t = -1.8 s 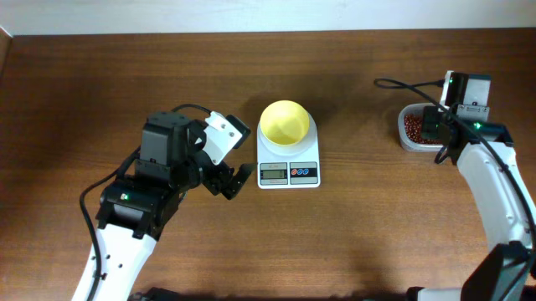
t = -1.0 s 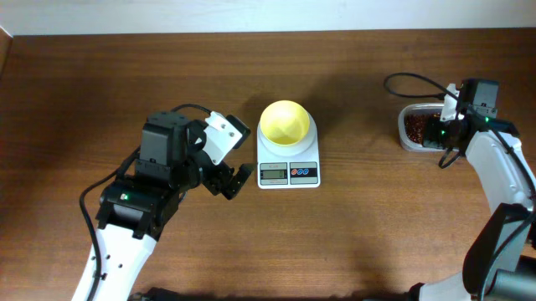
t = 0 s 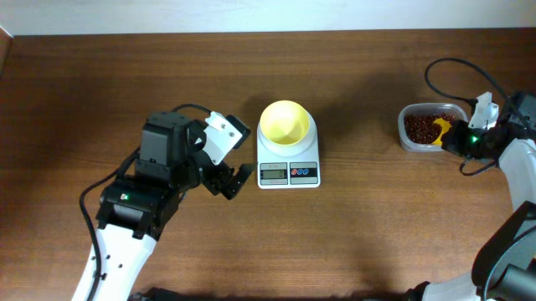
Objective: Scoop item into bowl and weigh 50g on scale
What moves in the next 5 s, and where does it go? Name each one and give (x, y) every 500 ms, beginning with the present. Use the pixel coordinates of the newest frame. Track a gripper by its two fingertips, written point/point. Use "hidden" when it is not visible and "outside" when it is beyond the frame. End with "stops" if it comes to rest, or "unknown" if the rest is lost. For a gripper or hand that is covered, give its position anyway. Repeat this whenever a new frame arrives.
yellow measuring scoop: (441, 131) (437, 131) (434, 130) (433, 130) (435, 128) (432, 125) (436, 121) (439, 115) (410, 110) (368, 111) (322, 110)
robot's right gripper: (444, 138)/(444, 138) (434, 138)/(434, 138) (436, 141)/(436, 141) (434, 139)/(434, 139) (435, 135)/(435, 135) (439, 132)/(439, 132) (450, 134)/(450, 134) (450, 127)/(450, 127) (443, 122)/(443, 122) (382, 121)/(382, 121) (341, 115)/(341, 115)

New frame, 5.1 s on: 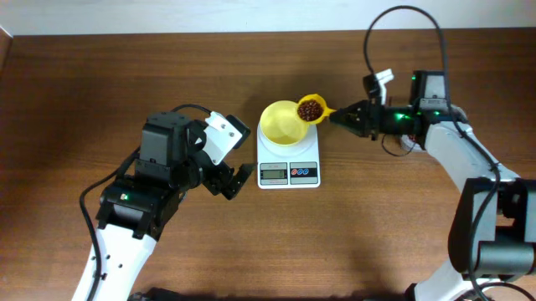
yellow measuring scoop: (314, 110) (299, 108) (296, 107) (293, 106) (290, 104) (288, 102) (334, 95) (393, 87) (423, 91) (423, 108) (424, 124)
robot's right gripper: (330, 117)/(330, 117) (314, 114)/(314, 114) (309, 115)/(309, 115) (309, 115)/(309, 115) (309, 115)/(309, 115) (307, 113)/(307, 113) (317, 76)/(317, 76) (395, 90)/(395, 90) (435, 112)/(435, 112) (441, 128)/(441, 128) (421, 138)/(421, 138)

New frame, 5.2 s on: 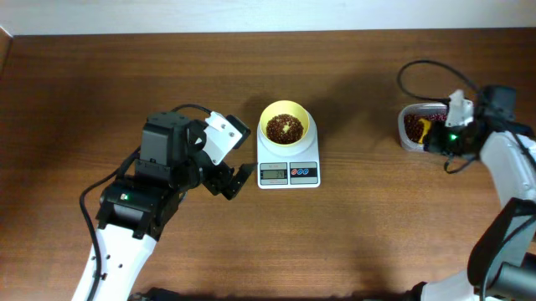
yellow measuring scoop: (424, 130) (421, 129) (433, 132) (418, 115) (382, 105) (322, 103) (298, 96) (294, 98) (293, 102) stops
robot's right gripper: (424, 140)/(425, 140) (427, 137)/(427, 137) (442, 141)/(442, 141) (446, 123)/(446, 123) (387, 120)/(387, 120) (336, 106)/(336, 106) (313, 105)/(314, 105) (310, 107)/(310, 107) (311, 117)/(311, 117) stops

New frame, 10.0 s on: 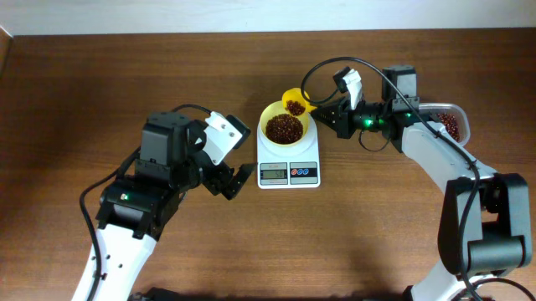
yellow measuring scoop: (297, 102) (297, 101) (311, 89) (360, 79) (413, 80) (446, 88) (451, 106) (455, 125) (454, 131) (441, 127) (436, 124)
robot's right gripper: (313, 113)/(313, 113) (310, 112)/(310, 112) (321, 99)/(321, 99) (383, 85)/(383, 85) (447, 86)/(447, 86) (469, 104)/(469, 104) (456, 127)/(456, 127) (458, 150)/(459, 150) (461, 153)/(461, 153) (441, 145)/(441, 145) (445, 134)/(446, 134)

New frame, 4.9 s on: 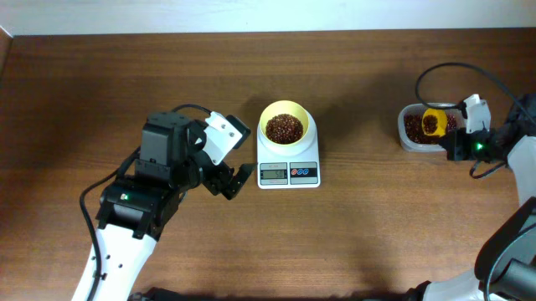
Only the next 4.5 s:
yellow measuring scoop: (435, 124) (437, 127) (442, 125) (448, 120) (450, 118) (455, 112) (454, 112) (451, 104) (459, 90) (464, 89)
robot's right gripper: (440, 141)/(440, 141) (450, 139)/(450, 139) (451, 145)/(451, 145) (456, 137)/(457, 137) (456, 138)/(456, 138) (458, 135)/(458, 135) (460, 129)/(460, 129) (447, 113)/(448, 113) (456, 102)/(457, 102) (461, 98)/(461, 98)

